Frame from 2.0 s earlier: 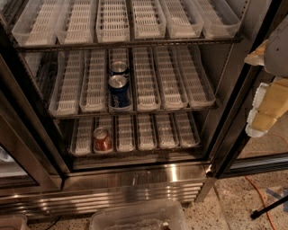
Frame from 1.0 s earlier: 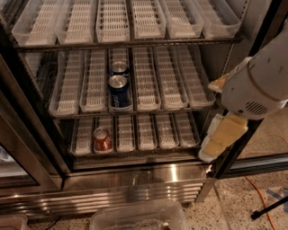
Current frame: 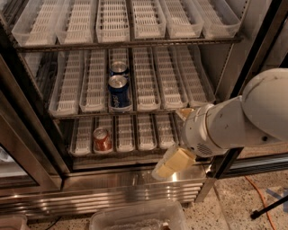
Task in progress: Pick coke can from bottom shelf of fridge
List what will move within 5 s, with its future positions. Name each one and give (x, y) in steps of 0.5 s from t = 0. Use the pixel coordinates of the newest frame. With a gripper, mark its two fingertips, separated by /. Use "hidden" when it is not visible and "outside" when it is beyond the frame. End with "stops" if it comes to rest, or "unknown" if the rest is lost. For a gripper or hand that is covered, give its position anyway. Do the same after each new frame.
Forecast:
robot gripper: (156, 177)/(176, 111) (156, 178)/(176, 112) (154, 180)/(174, 115) (144, 190)/(167, 127) (133, 199)/(160, 140) (122, 206)/(152, 149) (113, 202)/(144, 149) (107, 196)/(138, 147) (104, 192)/(135, 145) (101, 187)/(131, 143) (98, 184)/(127, 141)

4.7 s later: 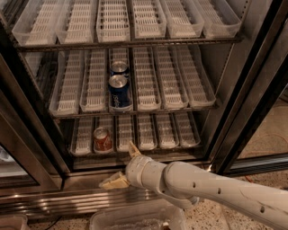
robot gripper: (100, 186)/(130, 142) (97, 182)/(125, 140) (93, 179)/(120, 137) (91, 174)/(119, 138) (92, 169)/(114, 140) (95, 162)/(109, 144) (94, 162)/(110, 143) (96, 160)/(110, 143) (97, 158)/(113, 140) (97, 156)/(114, 137) (96, 154)/(112, 136)

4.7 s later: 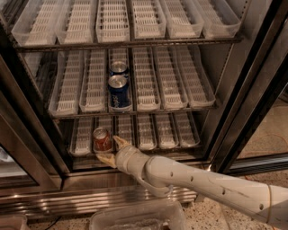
red coke can: (103, 140) (102, 140) (102, 139) (101, 139) (101, 139) (100, 138) (100, 138) (99, 138) (97, 138) stops
robot gripper: (96, 155)/(113, 137) (95, 153)/(111, 136) (94, 151)/(109, 135) (92, 150)/(108, 133) (90, 146)/(106, 129) (91, 144)/(104, 128) (91, 144)/(103, 128) (89, 144)/(102, 128) (86, 145)/(100, 127) (83, 145)/(97, 125) (84, 148)/(97, 126)

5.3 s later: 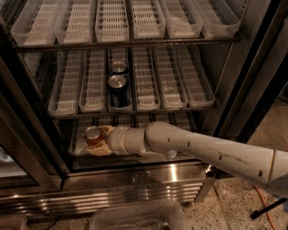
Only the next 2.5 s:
red coke can: (97, 141) (100, 146) (100, 154) (104, 157) (109, 150) (113, 145)
robot gripper: (86, 150)/(98, 128) (90, 156)/(100, 133) (90, 164)/(101, 140) (93, 168)/(104, 141) (100, 161)/(110, 134) (104, 156)/(114, 128)

